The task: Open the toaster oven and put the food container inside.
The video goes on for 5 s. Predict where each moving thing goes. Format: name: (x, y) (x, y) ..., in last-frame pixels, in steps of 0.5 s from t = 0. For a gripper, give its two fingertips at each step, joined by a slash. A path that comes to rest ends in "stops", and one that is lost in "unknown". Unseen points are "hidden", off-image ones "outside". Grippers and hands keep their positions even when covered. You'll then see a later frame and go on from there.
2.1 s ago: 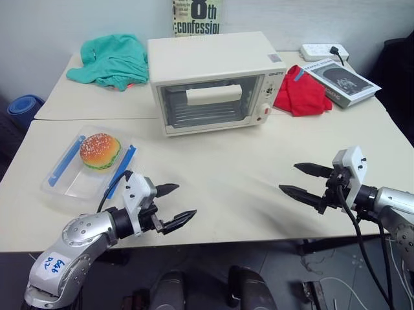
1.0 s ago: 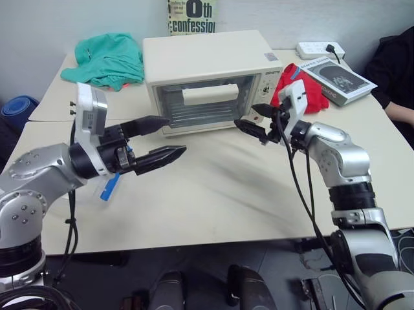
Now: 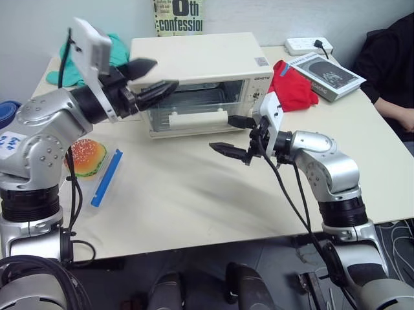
glass oven door with white handle: (197, 118) (199, 116) (200, 111) (200, 111) (200, 125) (201, 127) (205, 138) (206, 153) stops
clear food container with blue clips: (76, 172) (79, 171) (80, 170) (80, 170) (78, 171) (79, 171) (82, 169) (85, 168) stops
toy sesame hamburger: (85, 158) (88, 156) (89, 156) (89, 156) (87, 156) (88, 156) (91, 155) (94, 153) hidden (94, 153) (95, 153)
left gripper: (157, 62)/(179, 83) (161, 81)/(174, 101) (156, 81)/(170, 103) (152, 76)/(166, 95) (163, 68)/(170, 76) (187, 101)/(187, 104) (189, 125)/(190, 127) (187, 156)/(189, 161) (160, 159)/(168, 171) (73, 182)/(97, 195) (66, 184)/(69, 191)
right gripper: (226, 119)/(209, 144) (228, 115)/(210, 138) (228, 104)/(210, 125) (226, 104)/(206, 125) (225, 128)/(204, 150) (227, 133)/(207, 155) (241, 143)/(226, 169) (264, 139)/(253, 170) (255, 134)/(247, 166) (238, 132)/(237, 162) (225, 137)/(226, 167)

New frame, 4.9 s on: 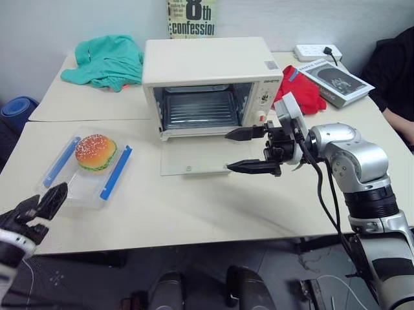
clear food container with blue clips: (87, 167) (84, 169) (81, 176) (92, 169) (164, 165) (195, 149) (203, 149) (205, 150) (205, 145) (199, 123) (192, 108)
toy sesame hamburger: (96, 152) (92, 154) (94, 161) (116, 158) (180, 163) (213, 146) (219, 149) (222, 149) (221, 145) (215, 121) (208, 102)
left gripper: (65, 183)/(67, 191) (73, 188)/(76, 194) (63, 201)/(65, 205) (61, 181)/(64, 185) (127, 162)/(128, 165) (164, 154)/(166, 158) (177, 136)/(178, 141) (156, 116)/(157, 118) (178, 169)/(179, 172) (197, 156)/(198, 159) (191, 125)/(192, 127)
right gripper: (224, 136)/(226, 167) (226, 141)/(225, 171) (228, 141)/(226, 172) (244, 144)/(242, 174) (267, 142)/(259, 169) (282, 140)/(271, 168) (284, 138)/(270, 164) (277, 150)/(270, 166) (247, 175)/(246, 177) (235, 139)/(234, 141) (224, 121)/(223, 124)

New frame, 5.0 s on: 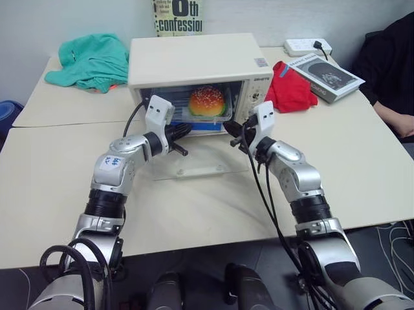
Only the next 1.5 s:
glass oven door with white handle: (198, 156) (197, 156) (196, 151) (195, 145)
left gripper: (191, 125)/(192, 127) (150, 134)/(155, 141) (136, 133)/(145, 163) (131, 118)/(141, 150)
right gripper: (224, 121)/(223, 124) (247, 165)/(246, 168) (241, 171)/(240, 173) (237, 149)/(237, 152)

